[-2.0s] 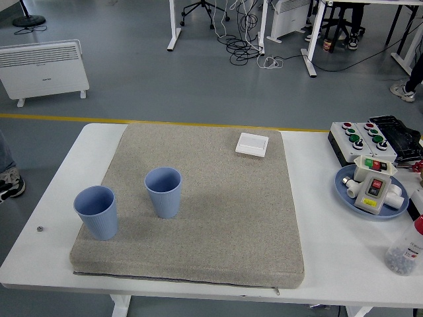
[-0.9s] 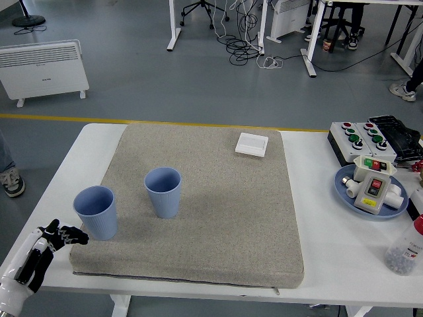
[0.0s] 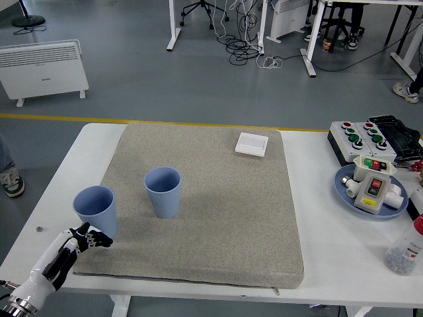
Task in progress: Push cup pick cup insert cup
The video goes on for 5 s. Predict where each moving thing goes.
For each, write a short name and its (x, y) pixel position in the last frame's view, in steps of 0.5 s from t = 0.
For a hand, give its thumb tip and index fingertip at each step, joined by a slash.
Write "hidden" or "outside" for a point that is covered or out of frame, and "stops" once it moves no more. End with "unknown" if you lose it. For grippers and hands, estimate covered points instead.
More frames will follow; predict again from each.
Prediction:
blue ribbed plastic cup: (96, 213) (96, 213) (96, 213) (97, 212) (101, 206) (105, 198) (108, 190) (111, 185) (113, 181) (114, 177) (114, 175)
black and white five-fingered robot hand: (87, 225)/(111, 241) (91, 225)/(113, 242) (91, 224)/(112, 240) (91, 223)/(110, 239) (94, 216)/(113, 232) (100, 206)/(118, 221) (106, 195)/(123, 212) (113, 190)/(128, 206) (117, 186)/(131, 202) (120, 180)/(133, 196) (121, 177)/(133, 193)

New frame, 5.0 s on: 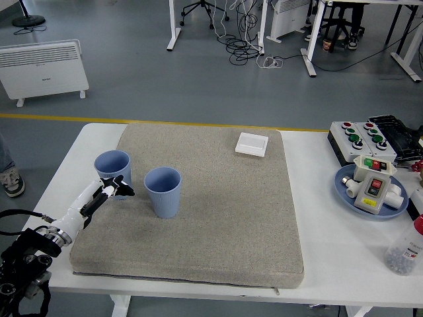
blue ribbed plastic cup: (164, 192) (164, 192) (164, 192) (164, 192) (164, 192) (163, 192) (161, 193) (161, 159) (126, 124) (112, 133) (110, 143)
black and white five-fingered robot hand: (121, 177)/(133, 193) (93, 164)/(110, 180) (149, 155)/(152, 150) (173, 182)/(175, 145) (169, 197)/(180, 154) (167, 200)/(182, 168) (164, 199)/(177, 170) (165, 166)/(178, 133) (132, 131)/(142, 96) (120, 138)/(128, 106) (118, 147)/(126, 118)

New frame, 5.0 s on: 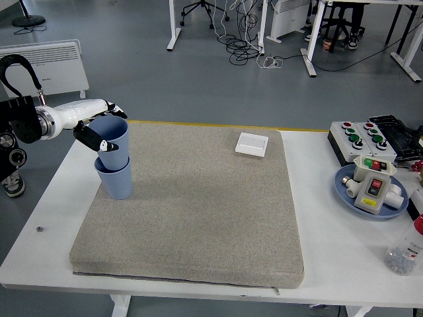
blue ribbed plastic cup: (110, 143) (110, 145) (112, 153) (113, 169) stops
black and white five-fingered robot hand: (118, 147)/(126, 118) (117, 150)/(125, 120) (119, 150)/(124, 119) (120, 151)/(120, 117) (141, 102)/(137, 71) (30, 52)/(44, 54) (0, 122)/(12, 115) (0, 160)/(28, 157) (15, 170)/(42, 165) (17, 173)/(44, 169) (17, 175)/(42, 171)

